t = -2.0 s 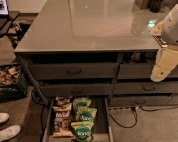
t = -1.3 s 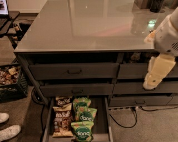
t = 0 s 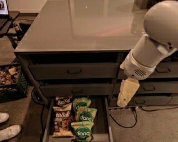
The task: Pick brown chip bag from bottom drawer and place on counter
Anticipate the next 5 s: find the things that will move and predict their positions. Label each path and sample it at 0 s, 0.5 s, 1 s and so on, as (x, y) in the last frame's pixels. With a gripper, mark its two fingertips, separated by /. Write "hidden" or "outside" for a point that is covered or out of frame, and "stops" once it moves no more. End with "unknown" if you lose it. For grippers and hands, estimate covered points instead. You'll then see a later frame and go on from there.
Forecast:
robot gripper: (121, 105)/(121, 67) (106, 116)/(111, 81) (101, 120)/(106, 87) (97, 121)/(101, 90) (89, 121)/(93, 96) (86, 123)/(90, 98) (79, 124)/(85, 101) (73, 127)/(80, 104) (73, 128)/(79, 106) (70, 129)/(77, 109) (67, 130)/(74, 112)

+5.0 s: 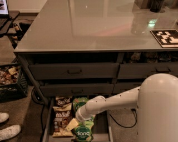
robot gripper: (67, 130)/(74, 112) (67, 130)/(73, 113) (67, 132)/(72, 115) (67, 132)/(71, 116) (65, 131)/(71, 116) (63, 131)/(70, 116) (61, 129)/(68, 116) (60, 129)/(67, 116) (59, 129)/(66, 116) stops

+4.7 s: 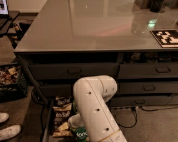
brown chip bag: (63, 121) (63, 121) (63, 121) (63, 121) (63, 121) (62, 121) (62, 121) (62, 121) (63, 121) (62, 120) (60, 118)
robot gripper: (59, 130)/(66, 117) (59, 130)/(66, 117) (59, 130)/(65, 118) (58, 130)/(64, 118) (58, 130)/(64, 118) (59, 129)/(63, 120) (60, 128)/(62, 123) (60, 128)/(62, 123) (60, 128)/(63, 123) (60, 127)/(62, 123) (58, 126)/(60, 121)

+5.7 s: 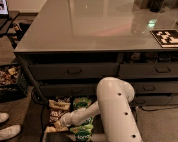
brown chip bag: (58, 116) (56, 115) (55, 113) (54, 110) (53, 105) (52, 103) (49, 101) (46, 95) (44, 90) (43, 85) (41, 78)
robot gripper: (55, 125)/(58, 120) (54, 124)/(56, 119) (52, 122)/(55, 117) (51, 119)/(53, 114) (49, 115)/(52, 109) (48, 113)/(51, 108) (46, 111)/(48, 106) (43, 106)/(46, 101) (41, 102)/(44, 96) (40, 98)/(43, 92) (39, 92)/(42, 85)

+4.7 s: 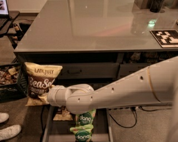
brown chip bag: (42, 84) (42, 77) (44, 73) (47, 62) (51, 53) (55, 44) (57, 35) (58, 31) (56, 28) (55, 25) (58, 22)
robot gripper: (39, 97)/(42, 91) (39, 90)/(42, 84) (40, 86)/(44, 79) (43, 76)/(47, 70) (47, 67)/(51, 60) (50, 59)/(55, 52) (52, 51)/(56, 44) (52, 47)/(57, 40) (51, 44)/(55, 37) (50, 40)/(54, 33) (53, 34)/(58, 28)

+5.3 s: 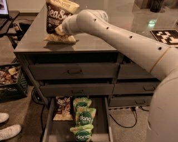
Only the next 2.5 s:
brown chip bag: (60, 20) (62, 21) (62, 22) (62, 22) (62, 23) (62, 24)
robot gripper: (56, 30)/(60, 25) (58, 30)/(62, 25) (58, 31)/(62, 26) (58, 31)/(63, 25) (53, 35)/(66, 21) (49, 39)/(70, 18)

